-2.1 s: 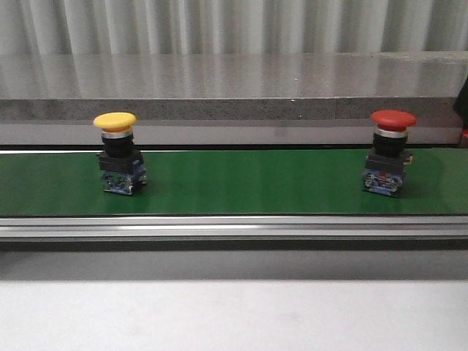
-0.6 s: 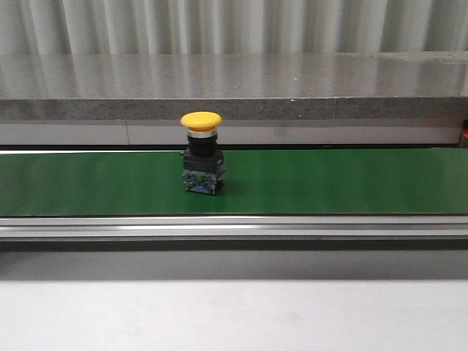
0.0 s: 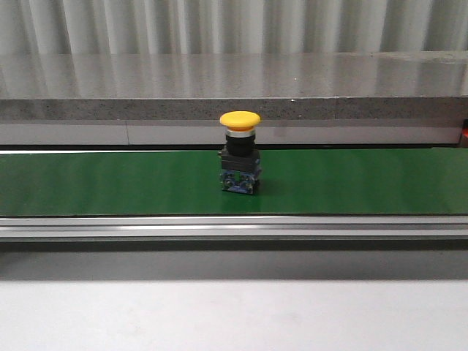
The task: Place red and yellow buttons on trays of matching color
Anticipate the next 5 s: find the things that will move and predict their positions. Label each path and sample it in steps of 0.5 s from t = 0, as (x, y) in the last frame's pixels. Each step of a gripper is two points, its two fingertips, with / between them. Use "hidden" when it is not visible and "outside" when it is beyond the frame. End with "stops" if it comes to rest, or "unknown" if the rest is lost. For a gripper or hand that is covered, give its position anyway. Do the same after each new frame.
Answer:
yellow mushroom button: (240, 153) (272, 153) (302, 152) (331, 152) (360, 152) (392, 151) (424, 151) (455, 151) (467, 151) hidden hidden

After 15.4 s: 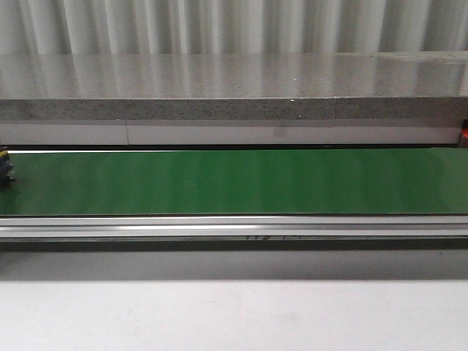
red mushroom button: (0, 152) (14, 152) (41, 151) (71, 151) (102, 150) (131, 150) (160, 150) (191, 149) (220, 149) (249, 149) (279, 149)

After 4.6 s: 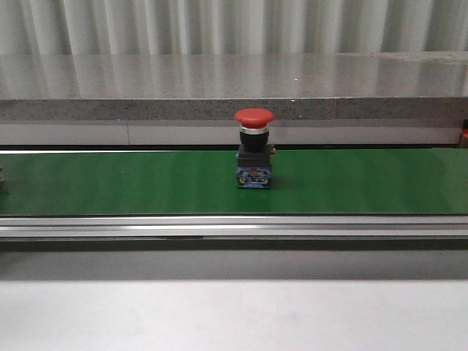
red mushroom button: (254, 149) (285, 148) (313, 148) (342, 148) (373, 148) (404, 148) (433, 148) hidden hidden hidden hidden
yellow mushroom button: (0, 156) (2, 155) (28, 155) (56, 154) (85, 154) (115, 154) (145, 153) (176, 153) (207, 152) (238, 152) (268, 152)
black robot gripper: outside outside outside outside outside (466, 121)/(467, 117) (430, 147)/(442, 137) outside outside outside outside

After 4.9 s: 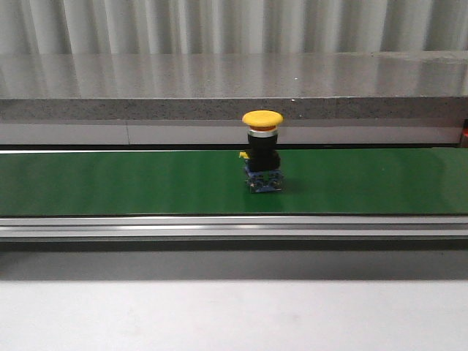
yellow mushroom button: (263, 152) (290, 152) (319, 151) (349, 151) (382, 151) (413, 151) (444, 151) (467, 150) (467, 149) hidden hidden

